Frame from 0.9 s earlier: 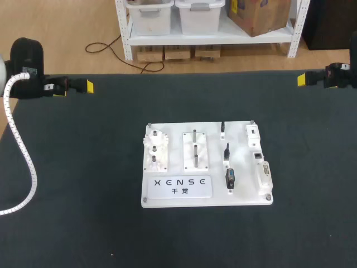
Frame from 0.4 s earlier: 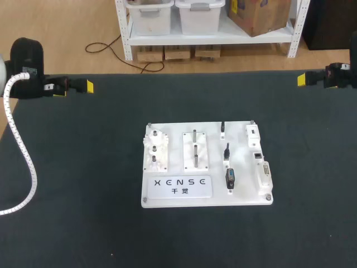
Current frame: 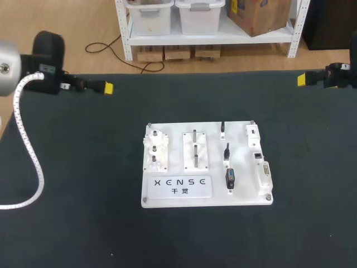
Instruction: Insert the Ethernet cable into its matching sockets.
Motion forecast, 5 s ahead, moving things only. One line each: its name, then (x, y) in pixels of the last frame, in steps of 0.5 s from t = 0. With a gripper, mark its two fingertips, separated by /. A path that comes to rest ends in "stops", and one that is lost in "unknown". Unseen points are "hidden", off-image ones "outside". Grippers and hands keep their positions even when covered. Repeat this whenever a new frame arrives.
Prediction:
robot's left gripper: (85, 85)/(109, 90) (113, 94)/(126, 110) (138, 110)/(135, 137) (158, 119)/(155, 148) (168, 124)/(169, 153) (171, 124)/(173, 153) stops
robot's right gripper: (300, 83)/(324, 85) (300, 83)/(324, 85) (300, 83)/(324, 85) (300, 83)/(324, 85) (300, 83)/(324, 85) (300, 83)/(324, 85) (277, 82)/(302, 82) (237, 102)/(268, 104) (227, 131)/(263, 127) (215, 148)/(251, 142) (212, 159)/(246, 155)

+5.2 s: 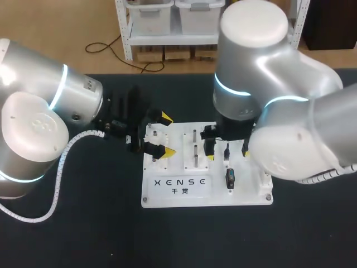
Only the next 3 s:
black Ethernet plug: (226, 152) (227, 152) (231, 149) (242, 141) (254, 146) (261, 149) (262, 149)
robot's right gripper: (214, 158)/(245, 154) (225, 157)/(234, 156) (227, 153)/(232, 153) (242, 143)/(248, 143) (256, 149)/(261, 148) (259, 152)/(265, 152) (260, 152)/(265, 151)

